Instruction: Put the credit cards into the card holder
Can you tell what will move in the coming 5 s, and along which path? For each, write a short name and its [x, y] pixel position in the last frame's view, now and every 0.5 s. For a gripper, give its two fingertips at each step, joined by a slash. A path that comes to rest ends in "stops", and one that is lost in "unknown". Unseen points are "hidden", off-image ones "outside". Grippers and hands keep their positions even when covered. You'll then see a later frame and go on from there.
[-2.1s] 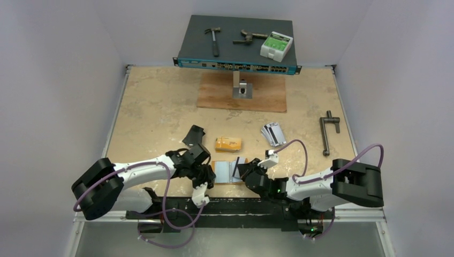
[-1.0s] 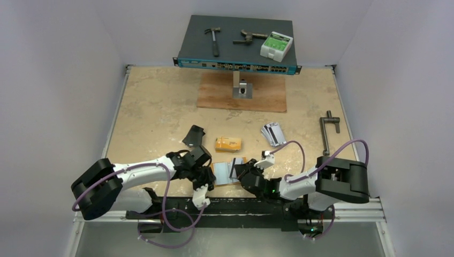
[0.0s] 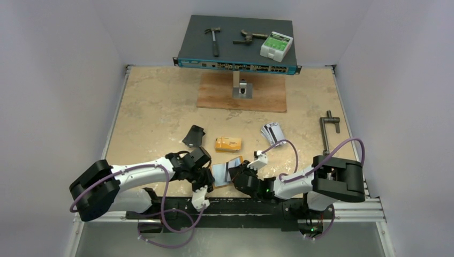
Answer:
orange card holder: [228, 173] [228, 174] [229, 177] [230, 178] [232, 180] [233, 180] [234, 180] stops
silver credit card with black stripe: [234, 170] [233, 172] hidden hidden hidden hidden hidden [241, 180] stops
robot's left gripper: [214, 181]/[212, 182] [214, 182]/[211, 183] [213, 183]/[210, 184] [213, 183]/[210, 184] [220, 176]/[218, 177] [221, 176]/[220, 177] [222, 177]/[220, 178] [221, 179]/[219, 180] stops
robot's right gripper: [229, 170]/[230, 170] [228, 172]/[230, 173] [226, 174]/[233, 175] [226, 176]/[238, 177] [226, 176]/[238, 177] [226, 176]/[238, 178] [228, 179]/[241, 182] [236, 181]/[250, 184] [241, 180]/[253, 184] [245, 179]/[253, 182] [245, 179]/[249, 181]

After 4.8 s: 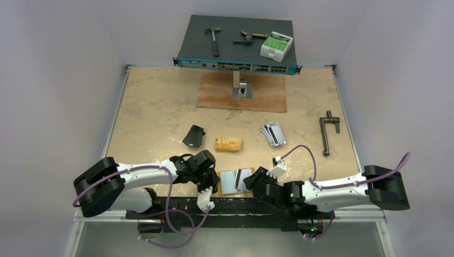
robot's right gripper: [245, 179]/[251, 182] [244, 178]/[248, 179] [242, 175]/[244, 177] [243, 176]/[247, 178] [238, 175]/[241, 177] [239, 176]/[240, 176] [243, 177]/[243, 177] [241, 178]/[241, 178] stops

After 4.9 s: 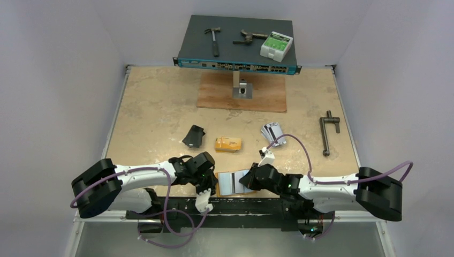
silver credit card with black stripe: [239, 182] [238, 183] [233, 184] [231, 184] [228, 185] stops
robot's left gripper: [217, 181]/[216, 182] [217, 181]/[216, 182] [217, 182]/[216, 182] [217, 182]/[216, 182] [216, 182]/[215, 183] [214, 182]/[213, 182] [214, 181]/[213, 181] [212, 176]/[210, 178] [200, 181]/[199, 183] [207, 183]/[205, 184] [215, 187]/[213, 188]
robot's right gripper: [241, 181]/[241, 181] [240, 181]/[241, 181] [233, 181]/[236, 182] [234, 180]/[244, 181] [223, 184]/[233, 183] [221, 185]/[232, 183] [229, 181]/[243, 180] [243, 185]/[256, 185] [250, 182]/[254, 182] [259, 184]/[260, 184] [256, 185]/[257, 185]

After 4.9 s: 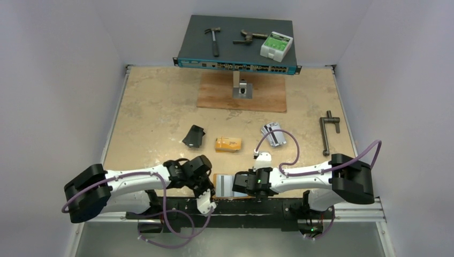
robot's left gripper: [213, 186]/[212, 187] [219, 181]/[218, 182] [222, 179]/[221, 179] [227, 177]/[227, 178] [233, 190]/[232, 191] [235, 191]/[234, 192] [231, 178]/[230, 179] [208, 185]/[206, 188] [226, 185]/[224, 188] [233, 188]/[231, 190] [231, 185]/[229, 187]
robot's right gripper: [257, 185]/[258, 185] [255, 185]/[256, 185] [240, 186]/[241, 187] [236, 189]/[237, 189] [239, 189]/[240, 189] [242, 188]/[243, 189] [243, 186]/[244, 187] [245, 186]/[246, 187] [243, 182]/[245, 183] [246, 183]/[251, 186] [254, 180]/[258, 182]

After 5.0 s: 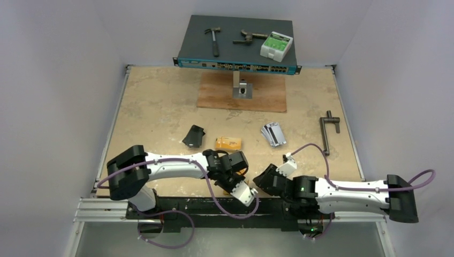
robot's left gripper: [231, 184]/[230, 186] [235, 155]/[232, 166] [214, 127]/[218, 151] [212, 141]/[213, 161] [215, 162]/[212, 178] [222, 162]/[219, 178] [220, 168]/[216, 184] [220, 168]/[216, 184] [221, 170]/[216, 185] [219, 185]/[213, 197] [235, 180]/[230, 188]
robot's right gripper: [254, 179]/[259, 182] [250, 162]/[265, 173] [242, 160]/[261, 169] [233, 162]/[251, 168] [239, 174]/[251, 177] [241, 179]/[250, 182] [246, 181]/[250, 183] [249, 181]/[250, 182] [252, 183]/[253, 183] [255, 185]/[256, 186] [245, 180]/[252, 183]

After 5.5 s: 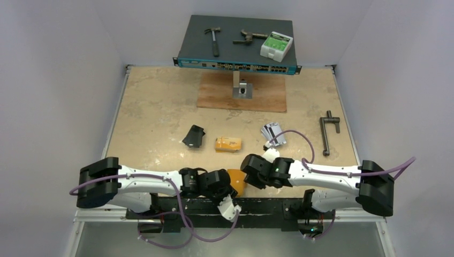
orange card holder: [236, 182] [236, 182] [238, 181] [238, 181] [238, 181] [234, 179] [227, 179] [229, 179] [233, 180] [235, 181] [237, 182]
robot's left gripper: [230, 186]/[225, 194] [232, 189]/[226, 195] [234, 189]/[228, 195] [234, 189]/[228, 195] [234, 190]/[228, 195] [234, 190]/[228, 195] [235, 190]/[228, 195] [228, 175]/[215, 191] [226, 173]/[221, 178] [228, 175]/[225, 178] [231, 183]/[228, 184]
robot's right gripper: [245, 179]/[250, 181] [243, 179]/[248, 181] [249, 180]/[250, 181] [250, 179]/[254, 181] [251, 179]/[252, 180] [243, 174]/[244, 174] [234, 178]/[235, 178] [235, 175]/[236, 175] [241, 177]/[242, 177] stops

